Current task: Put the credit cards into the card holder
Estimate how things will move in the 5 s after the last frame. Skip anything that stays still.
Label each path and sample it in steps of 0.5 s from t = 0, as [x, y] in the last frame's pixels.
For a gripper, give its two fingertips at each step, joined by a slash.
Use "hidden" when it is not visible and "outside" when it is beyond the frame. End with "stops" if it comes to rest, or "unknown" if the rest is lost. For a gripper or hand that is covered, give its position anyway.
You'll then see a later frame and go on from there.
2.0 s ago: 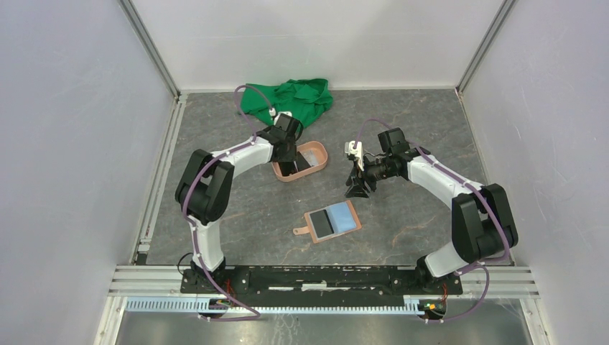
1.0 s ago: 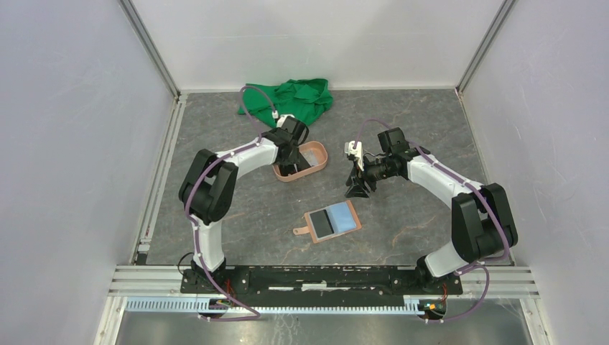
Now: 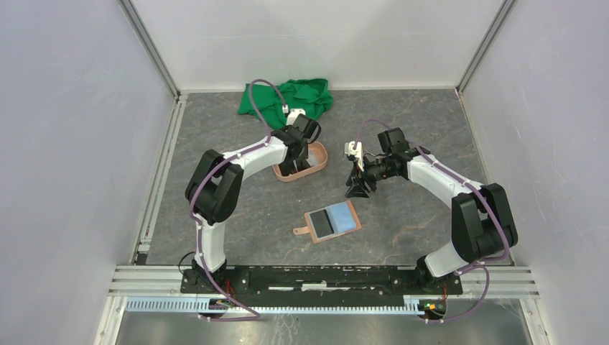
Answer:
robot's left gripper: [289, 154]/[299, 153] [275, 150]/[292, 148] [259, 166]/[282, 162] [261, 168]/[282, 164] [262, 170]/[282, 165] [263, 171]/[282, 167] [263, 173]/[282, 169] [264, 172]/[282, 168] [265, 171]/[282, 168] stops
robot's right gripper: [346, 195]/[346, 184] [339, 181]/[341, 171] [297, 147]/[302, 144] [297, 149]/[299, 149] [295, 155]/[297, 155] [293, 157]/[296, 157] [294, 157]/[294, 157] [295, 154]/[295, 154] [299, 146]/[299, 146] [294, 151]/[297, 151] [293, 154]/[296, 154]

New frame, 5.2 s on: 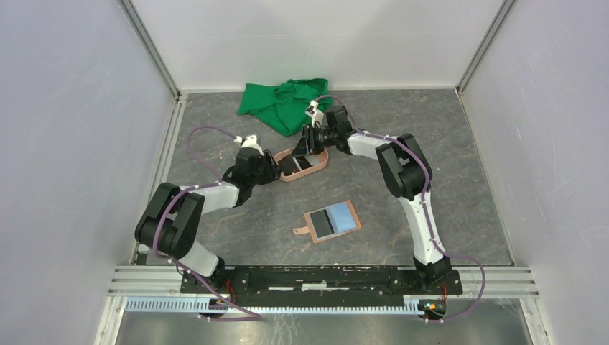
black credit card: [303, 161] [303, 161] [303, 162] [303, 162] [302, 161] [306, 157] [310, 152] stops
robot's left gripper: [271, 171]/[280, 169] [273, 171]/[280, 169] [275, 169]/[280, 168] [275, 169]/[280, 168] [272, 166]/[280, 163] [271, 154]/[282, 152] [272, 165]/[283, 163] [273, 166]/[284, 164] [274, 166]/[285, 164] [275, 167]/[285, 164] [281, 166]/[290, 163]
robot's right gripper: [293, 154]/[296, 154] [292, 155]/[295, 155] [290, 157]/[292, 157] [289, 156]/[290, 156] [290, 151]/[290, 151] [298, 139]/[298, 139] [307, 142]/[307, 142] [306, 153]/[308, 147] [305, 164]/[310, 150] [304, 165]/[310, 153] [308, 156]/[311, 152]

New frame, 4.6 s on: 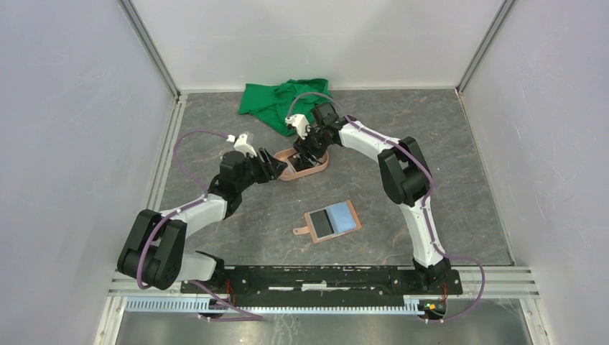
robot's left gripper: [276, 166]/[286, 164] [282, 166]/[291, 163] [287, 161]/[295, 158] [289, 148]/[299, 149] [281, 153]/[292, 155] [281, 157]/[292, 159] [289, 150]/[296, 149] [292, 159]/[299, 156] [294, 158]/[300, 155] stops
robot's right gripper: [304, 164]/[310, 153] [308, 154]/[310, 151] [310, 148]/[310, 148] [307, 148]/[307, 148] [305, 145]/[305, 145] [306, 152]/[308, 144] stops

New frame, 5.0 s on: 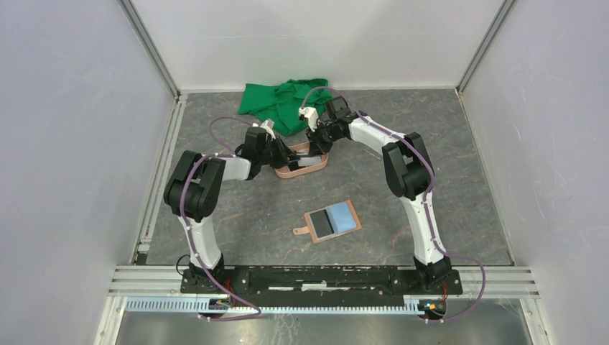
robot's right gripper: [309, 155]/[309, 155] [308, 153]/[309, 153] [307, 153]/[310, 140] [307, 158]/[311, 142] [306, 158]/[310, 141] [306, 157]/[309, 144] [309, 158]/[311, 148] [310, 155]/[313, 145] stops

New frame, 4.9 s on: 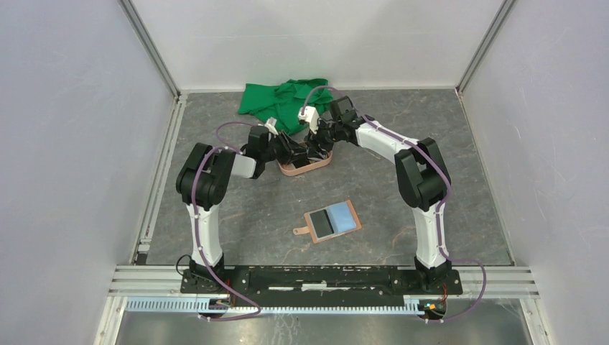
silver credit card: [317, 153] [317, 153] [317, 153] [317, 152] [314, 147] [315, 142] [324, 123] [333, 171] [333, 199] [327, 211] [322, 221]
robot's left gripper: [306, 153]/[309, 151] [307, 153]/[309, 151] [308, 153]/[310, 150] [308, 153]/[310, 150] [308, 152]/[310, 149] [308, 152]/[311, 149] [296, 142]/[302, 138] [279, 137]/[293, 142] [295, 188]/[307, 205] [304, 193]/[316, 206] [314, 206]/[321, 215]
robot's right gripper: [309, 155]/[313, 142] [306, 156]/[312, 142] [305, 156]/[313, 143] [311, 154]/[318, 143] [316, 144]/[320, 138] [322, 138]/[322, 138] [327, 123]/[327, 123] [340, 161]/[340, 161] [340, 194]/[340, 194] [332, 200]/[332, 200] [326, 211]/[326, 211]

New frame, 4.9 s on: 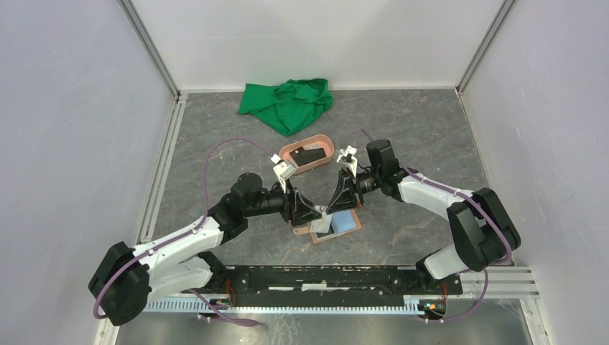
robot's left gripper: [313, 205]/[321, 214] [315, 210]/[319, 216] [317, 214]/[319, 217] [318, 217]/[320, 219] [311, 223]/[311, 223] [312, 223]/[312, 223] [321, 217]/[321, 217] stops
robot's right gripper: [326, 211]/[326, 211] [326, 211]/[326, 211] [326, 210]/[326, 210] [327, 210]/[327, 210] [341, 195]/[341, 182] [357, 195]/[358, 191] [355, 199]/[356, 198] [354, 201]/[355, 200] [352, 204]/[353, 202] stops

